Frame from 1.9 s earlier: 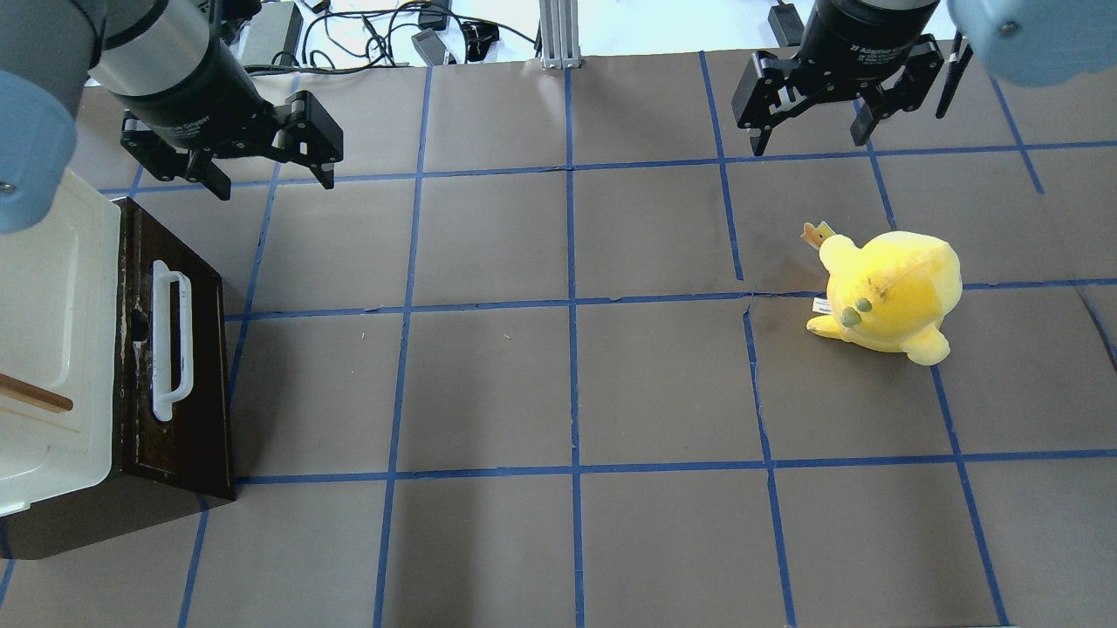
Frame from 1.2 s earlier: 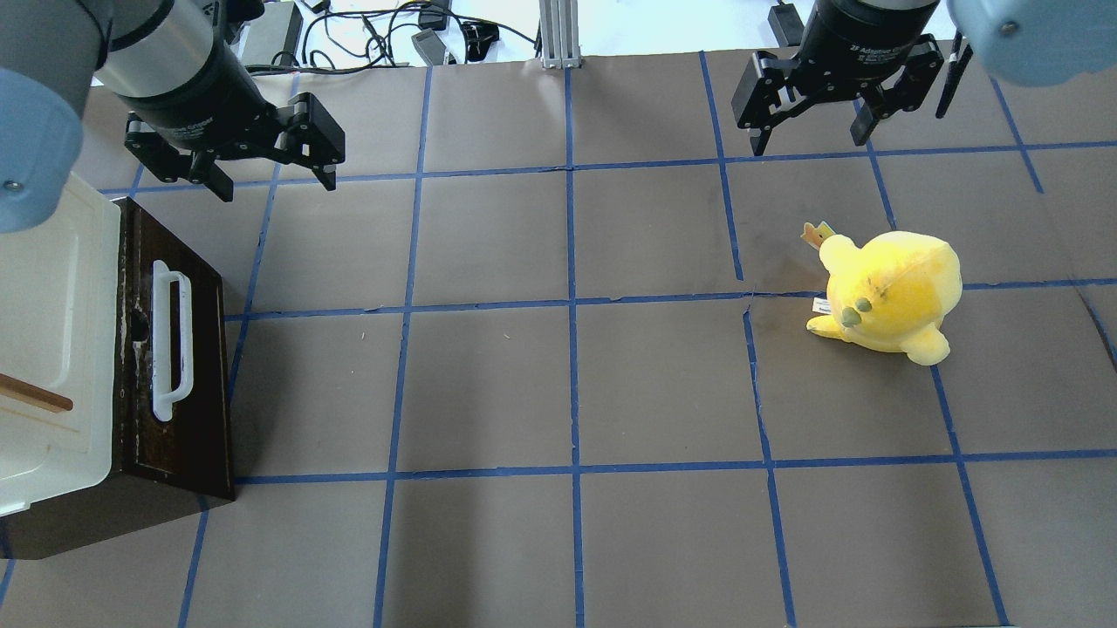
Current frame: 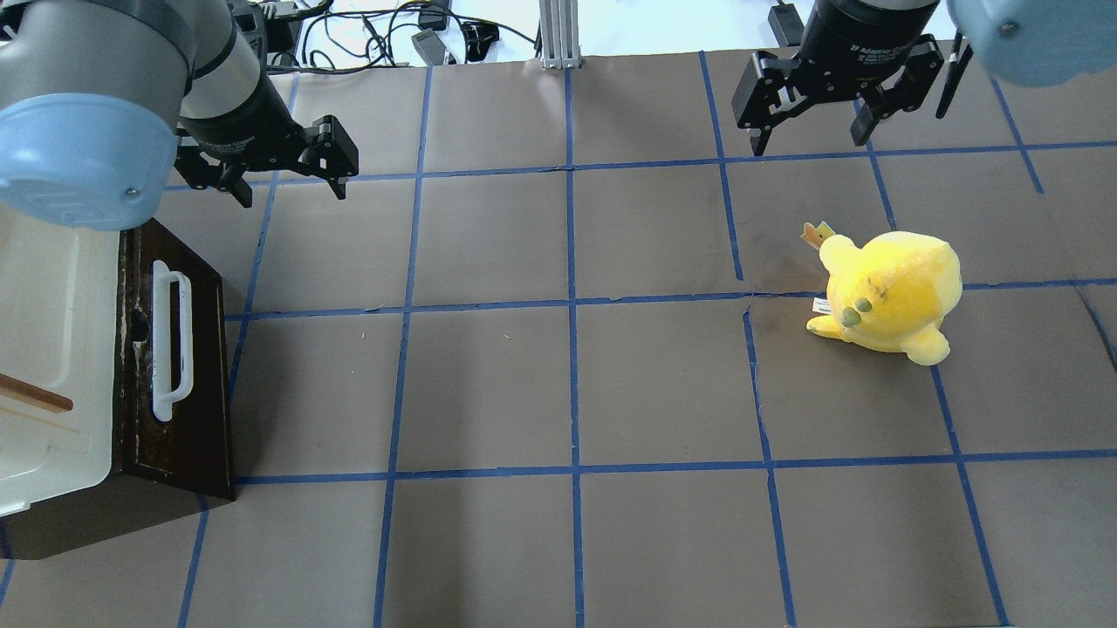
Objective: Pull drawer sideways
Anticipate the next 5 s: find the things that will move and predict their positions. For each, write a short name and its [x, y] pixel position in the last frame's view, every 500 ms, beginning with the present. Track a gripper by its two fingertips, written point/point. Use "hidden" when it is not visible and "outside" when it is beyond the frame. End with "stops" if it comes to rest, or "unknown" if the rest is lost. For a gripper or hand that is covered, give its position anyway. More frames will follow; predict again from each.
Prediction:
robot's left gripper: [256, 201]/[341, 192] [237, 234]/[319, 232] [226, 275]/[304, 284] [203, 286]/[271, 314] [178, 274]/[237, 316] [179, 281]/[234, 325] [169, 288]/[225, 331] [163, 297]/[216, 337] [163, 302]/[209, 336] [164, 304]/[204, 334] [166, 309]/[198, 332]

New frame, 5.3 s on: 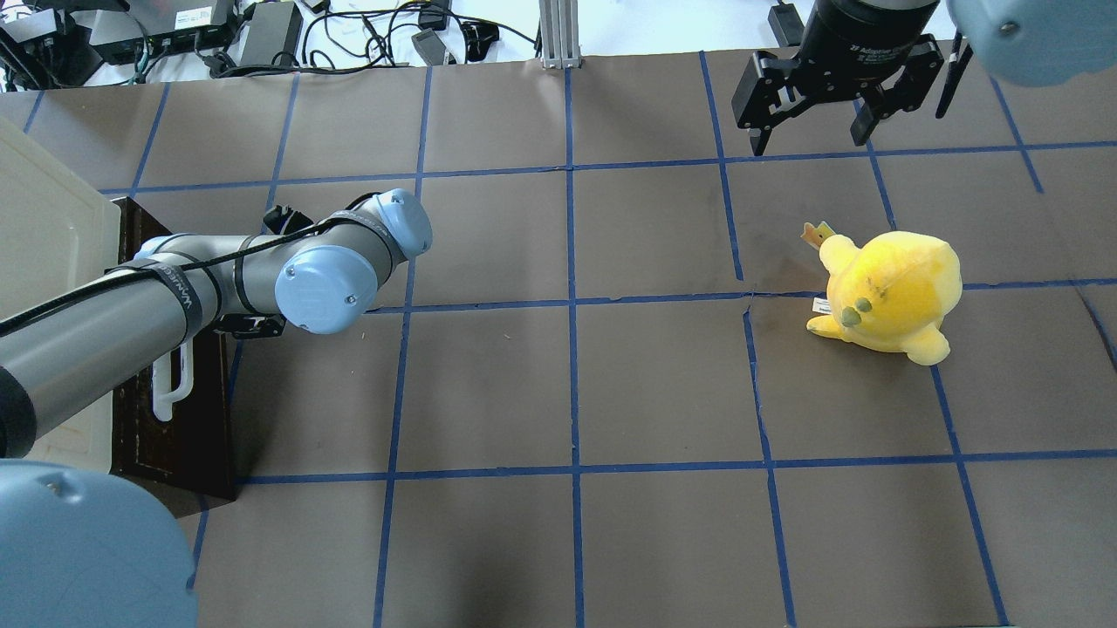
dark wooden drawer with white handle: [108, 349] [108, 349] [108, 349] [108, 349] [111, 346] [115, 343] [118, 342] [126, 340] stops
robot's left gripper: [167, 311]/[195, 331] [169, 313]/[192, 330] [169, 312]/[188, 326] [169, 311]/[186, 323] [170, 306]/[187, 318] [173, 302]/[191, 314] [180, 299]/[197, 312] [197, 288]/[213, 300] [206, 288]/[224, 301] [202, 288]/[228, 308] [197, 299]/[221, 318]

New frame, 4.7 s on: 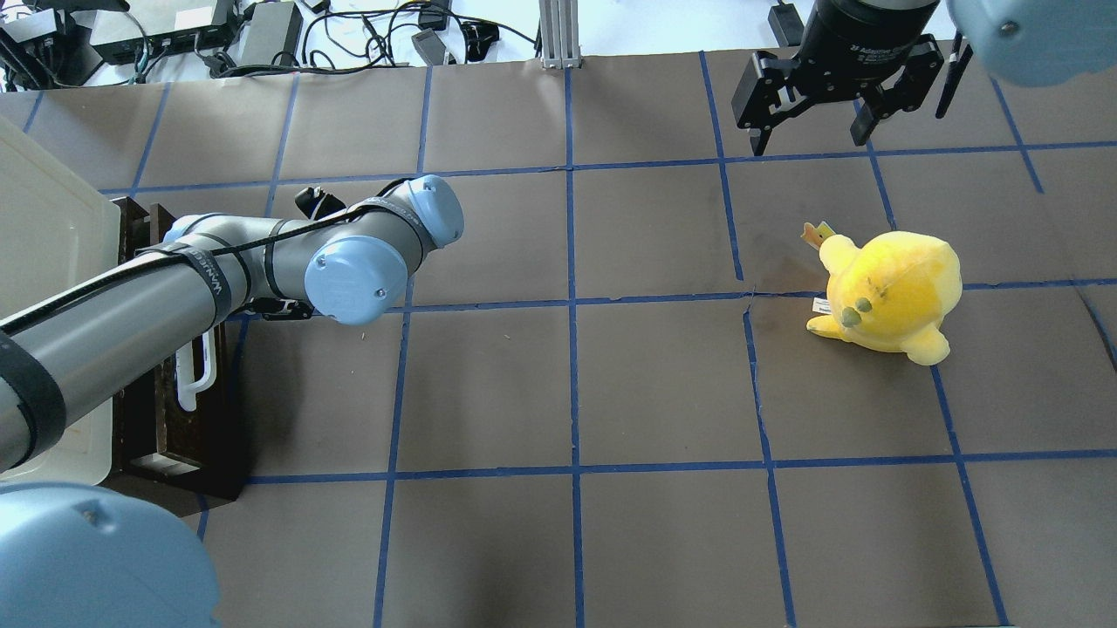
robot's left gripper: [201, 291]/[226, 310] [194, 301]/[218, 319] [194, 302]/[211, 316] [194, 301]/[210, 313] [198, 296]/[214, 307] [203, 295]/[219, 307] [211, 294]/[226, 305] [229, 290]/[240, 298] [232, 289]/[242, 296] [221, 280]/[254, 304] [216, 291]/[249, 314]

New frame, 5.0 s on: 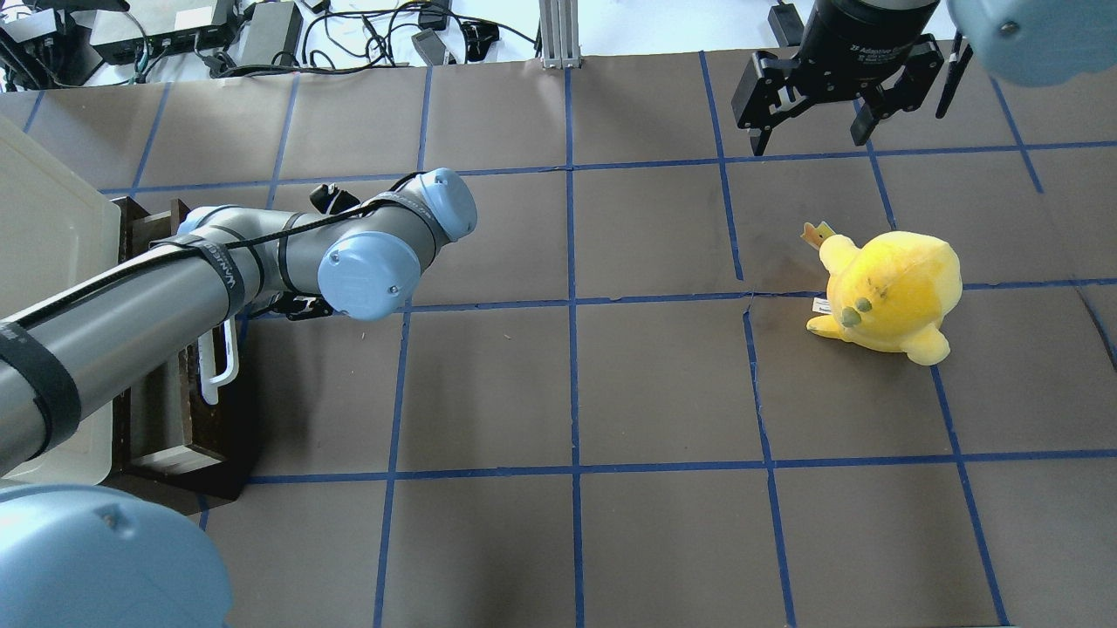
dark wooden drawer with white handle: [150, 338] [150, 338] [150, 338] [150, 338] [149, 338] [148, 338] [151, 336] [162, 333] [175, 331] [184, 330] [192, 335]
robot's left gripper: [217, 290]/[249, 314] [213, 290]/[245, 314] [209, 293]/[239, 315] [210, 294]/[232, 309] [211, 295]/[229, 308] [211, 295]/[227, 307] [214, 293]/[230, 304] [226, 290]/[241, 301] [246, 283]/[261, 294] [257, 281]/[272, 293] [251, 274]/[283, 299]

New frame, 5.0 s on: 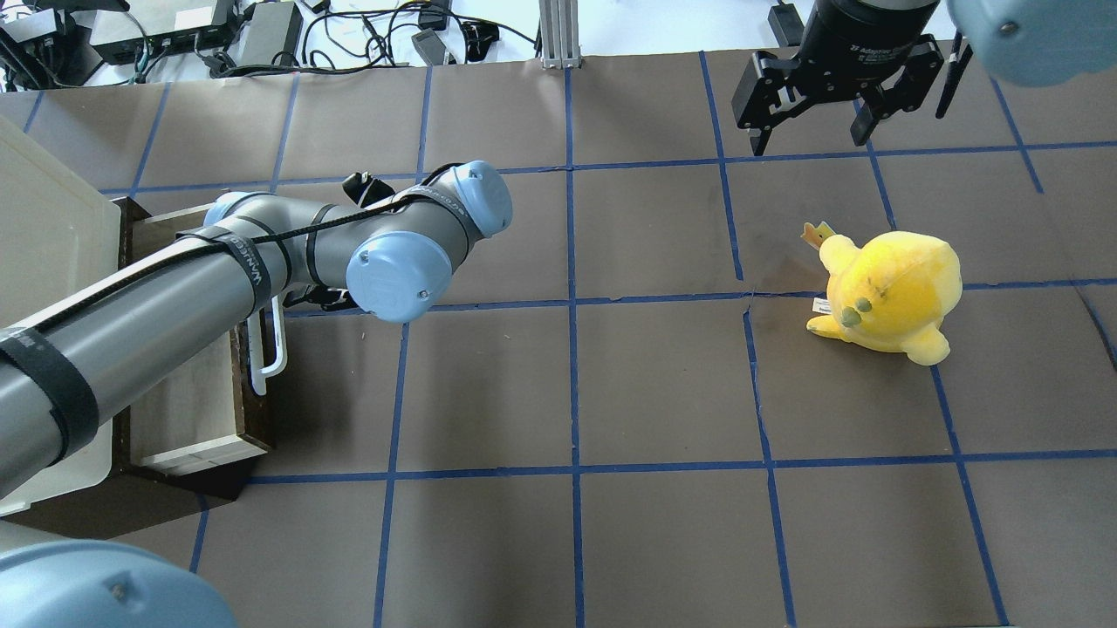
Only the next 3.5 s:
robot's left gripper: [251, 275]/[282, 298] [283, 251]/[342, 277] [301, 204]/[382, 220] [269, 200]/[357, 202] [230, 205]/[321, 206] [227, 186]/[318, 191] [228, 178]/[318, 182] [232, 179]/[321, 181]

